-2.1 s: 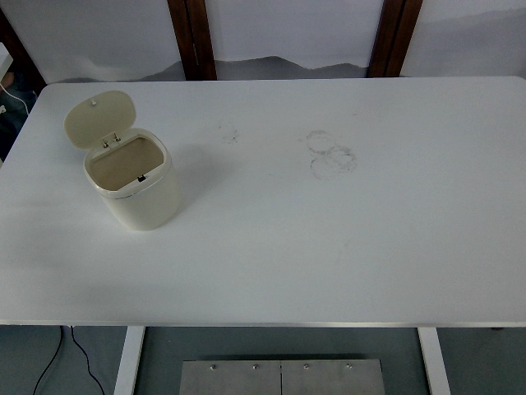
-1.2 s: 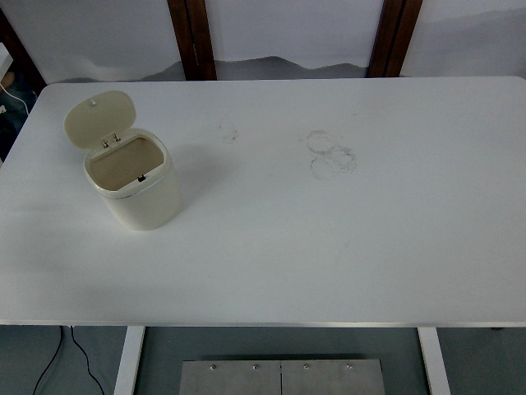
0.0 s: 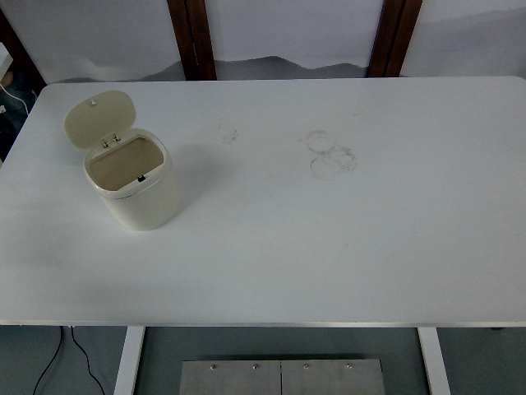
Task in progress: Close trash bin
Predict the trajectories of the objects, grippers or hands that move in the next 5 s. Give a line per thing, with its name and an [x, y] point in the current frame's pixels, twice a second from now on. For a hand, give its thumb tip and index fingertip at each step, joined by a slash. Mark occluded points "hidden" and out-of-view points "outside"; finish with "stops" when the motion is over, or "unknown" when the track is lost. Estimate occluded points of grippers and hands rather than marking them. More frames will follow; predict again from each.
cream trash bin lid: [100, 119] [100, 119] [100, 119] [100, 119] [100, 119] [101, 121] [109, 134] [118, 148] [122, 154] [125, 156] [128, 158]
black and white robot hand: outside outside [18, 72]/[6, 49] [62, 69]/[51, 52] [88, 76]/[78, 54] [108, 91]/[101, 66] [117, 111]/[114, 85] [124, 127]/[122, 100] [137, 131]/[135, 106] [143, 137]/[140, 112] [142, 145]/[140, 121]

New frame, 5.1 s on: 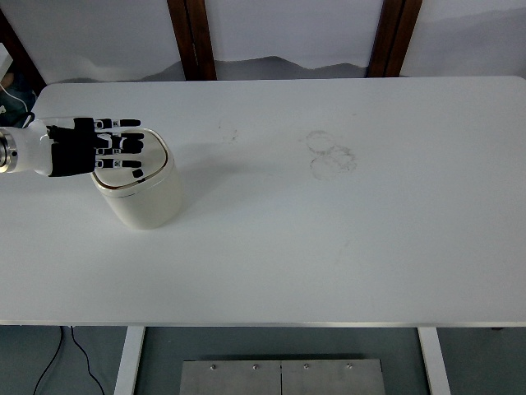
black and white robot hand: [142, 146]/[140, 123] [141, 148]/[139, 123] [137, 147]/[136, 123] [130, 156]/[126, 133] [134, 145]/[129, 122] [153, 146]/[148, 120] [159, 143]/[154, 116] [154, 152]/[149, 125] [152, 155]/[146, 129] [150, 158]/[142, 133] [147, 160]/[139, 135]

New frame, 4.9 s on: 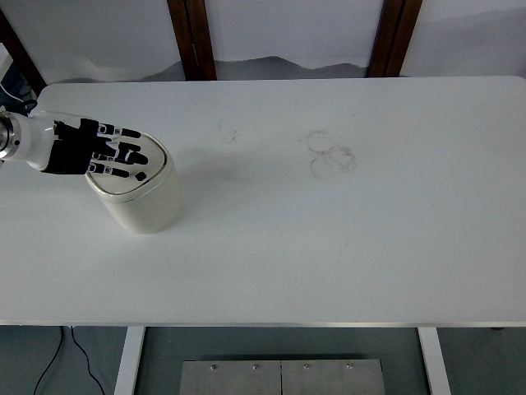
black and white robot hand: [147, 160]/[140, 135] [145, 160]/[137, 135] [144, 148]/[135, 122] [144, 147]/[135, 121] [148, 146]/[138, 120] [156, 149]/[146, 124] [154, 151]/[145, 127] [153, 151]/[142, 126] [153, 151]/[143, 125] [150, 153]/[139, 128] [149, 156]/[137, 130]

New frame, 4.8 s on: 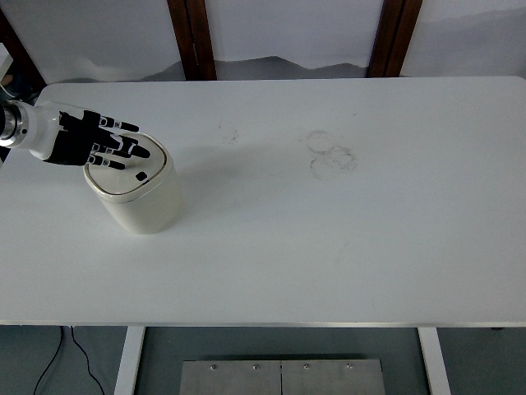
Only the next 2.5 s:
black and white robot hand: [150, 155]/[138, 129] [146, 158]/[135, 132] [142, 143]/[132, 116] [121, 33]/[116, 2] outside outside

